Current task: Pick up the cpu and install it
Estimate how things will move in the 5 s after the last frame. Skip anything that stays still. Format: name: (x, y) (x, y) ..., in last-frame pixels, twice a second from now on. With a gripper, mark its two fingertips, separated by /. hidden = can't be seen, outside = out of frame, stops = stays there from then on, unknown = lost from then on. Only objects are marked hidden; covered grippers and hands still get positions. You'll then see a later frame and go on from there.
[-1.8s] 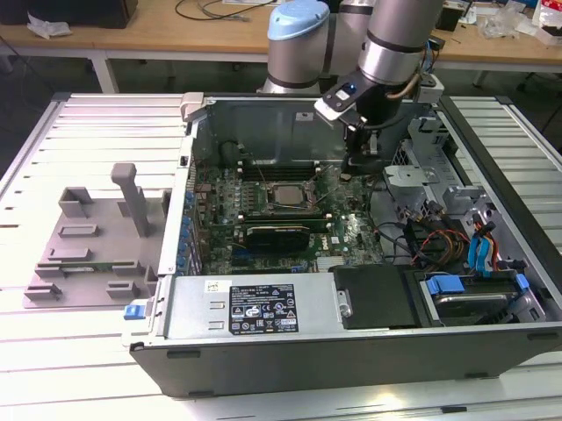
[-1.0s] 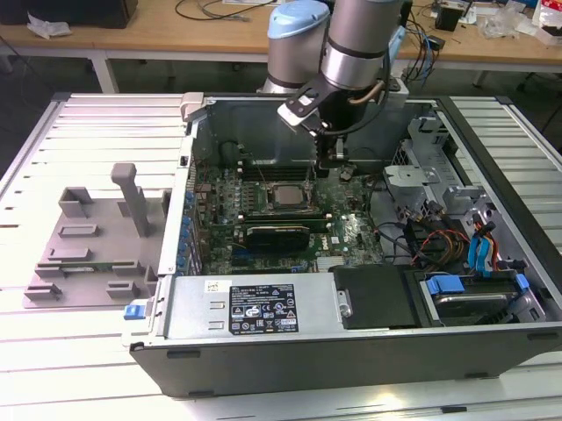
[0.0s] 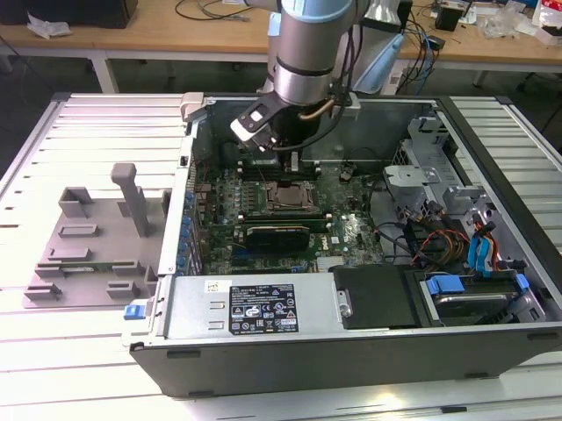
gripper: (283, 188)/(283, 188) (280, 192)/(280, 192) (279, 195)/(279, 195) (280, 196)/(280, 195) (285, 190)/(285, 190) (287, 175)/(287, 175) (288, 167)/(288, 167) stops

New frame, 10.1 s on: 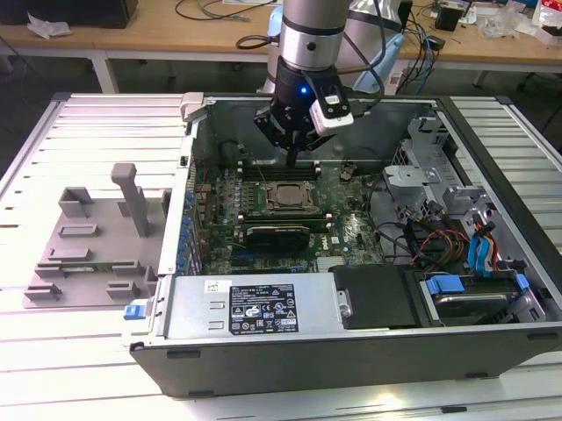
gripper: (290, 169)/(290, 168) (289, 169)/(288, 169) (289, 169)/(289, 169) (279, 170)/(279, 170) (256, 168)/(255, 168) (248, 163)/(247, 163) (246, 162)/(246, 162) (248, 161)/(248, 161) (251, 161)/(251, 161) (255, 161)/(255, 161) (259, 161)/(259, 161)

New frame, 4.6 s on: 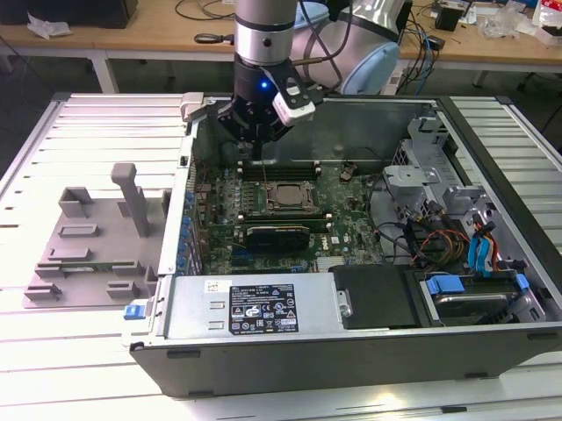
thin metal socket lever: (263, 168) (269, 169) (274, 171) (279, 173) (284, 175) stops
gripper: (256, 161)/(256, 161) (260, 161)/(260, 161) (267, 161)/(266, 161) (273, 161)/(273, 161) (277, 161)/(277, 161) (281, 162)/(280, 162) (283, 162)/(282, 162) (284, 165)/(284, 165) (284, 168)/(284, 168) (284, 172)/(284, 172) (284, 174)/(283, 174)

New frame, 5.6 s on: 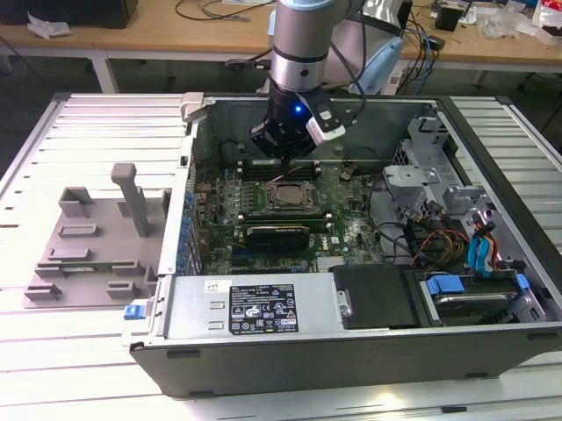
gripper: (283, 174)/(283, 174) (284, 177)/(284, 177) (288, 179)/(288, 179) (291, 182)/(290, 182) (292, 184)/(292, 184) (294, 185)/(293, 185) (294, 182)/(294, 182) (293, 185)/(293, 185) (293, 188)/(293, 188) (294, 186)/(293, 186) (295, 177)/(294, 177)

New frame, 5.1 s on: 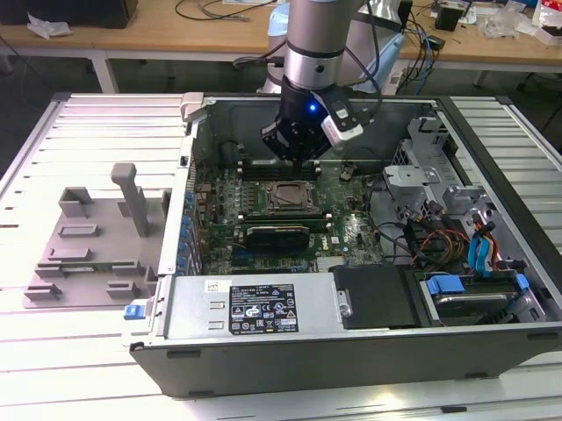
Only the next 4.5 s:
gripper: (295, 176)/(294, 176) (295, 173)/(295, 173) (295, 173)/(295, 173) (295, 174)/(295, 174) (296, 177)/(295, 177) (296, 180)/(296, 180) (297, 183)/(296, 183) (298, 191)/(297, 191) (298, 196)/(297, 196) (296, 202)/(296, 202)

